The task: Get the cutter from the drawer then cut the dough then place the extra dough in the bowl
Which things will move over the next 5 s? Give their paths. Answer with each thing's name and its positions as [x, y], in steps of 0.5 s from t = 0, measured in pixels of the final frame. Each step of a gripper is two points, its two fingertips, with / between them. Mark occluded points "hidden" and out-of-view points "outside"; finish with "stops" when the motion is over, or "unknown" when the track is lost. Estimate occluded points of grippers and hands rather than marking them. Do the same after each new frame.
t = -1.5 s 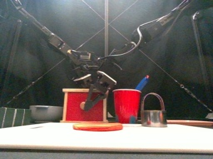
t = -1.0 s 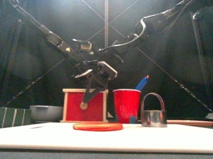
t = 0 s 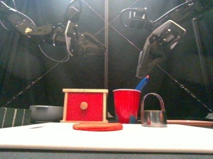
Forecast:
metal round cutter with handle: [154, 114] [154, 114] [154, 114] [154, 114] [145, 104] [123, 99] [108, 100] [104, 103] [101, 106] [100, 108] [100, 108]
robot's left gripper: [105, 47]/[107, 42] [101, 50]/[101, 43] [97, 57]/[97, 51] [96, 66]/[97, 61] [97, 67]/[97, 61] [94, 71]/[95, 67] [87, 77]/[88, 73] [86, 77]/[87, 74] [84, 79]/[85, 76] stops
robot's right gripper: [138, 71]/[137, 72] [158, 77]/[146, 80] [154, 90]/[141, 91] [152, 96]/[143, 95] [142, 85]/[137, 86] [116, 76]/[113, 79] [101, 78]/[101, 80] [97, 78]/[96, 80] [94, 81]/[93, 82] [93, 83]/[92, 84] [99, 62]/[97, 68]

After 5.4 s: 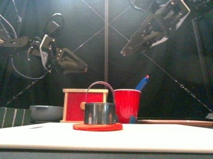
robot's left gripper: [87, 64]/[87, 58] [91, 70]/[91, 61] [89, 81]/[92, 68] [101, 93]/[106, 85] [102, 89]/[106, 83] [101, 92]/[106, 86] [102, 94]/[105, 89] [97, 93]/[98, 90] [97, 101]/[98, 99] [93, 121]/[93, 122] [92, 123]/[93, 124]
robot's right gripper: [130, 40]/[122, 51] [140, 69]/[130, 76] [127, 70]/[118, 77] [114, 81]/[106, 86] [119, 81]/[109, 87] [113, 87]/[105, 92] [110, 92]/[105, 94] [106, 98]/[103, 99] [110, 107]/[107, 108] [107, 112]/[105, 113] [106, 112]/[104, 113]

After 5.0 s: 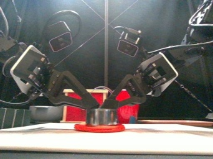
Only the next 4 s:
flat orange-red dough: [100, 128] [97, 124] [96, 125] [96, 126] stops
robot's left gripper: [92, 123]/[93, 123] [101, 95]/[102, 94] [107, 71]/[107, 65] [89, 77]/[86, 74] [86, 97]/[83, 98] [86, 111]/[83, 115] [83, 120]/[82, 123] [83, 120]/[81, 123] [82, 121]/[81, 124]
robot's right gripper: [106, 112]/[104, 113] [105, 106]/[102, 107] [99, 104]/[95, 105] [95, 92]/[91, 95] [96, 90]/[91, 91] [97, 91]/[92, 92] [97, 90]/[91, 91] [96, 89]/[92, 91] [95, 89]/[93, 89]

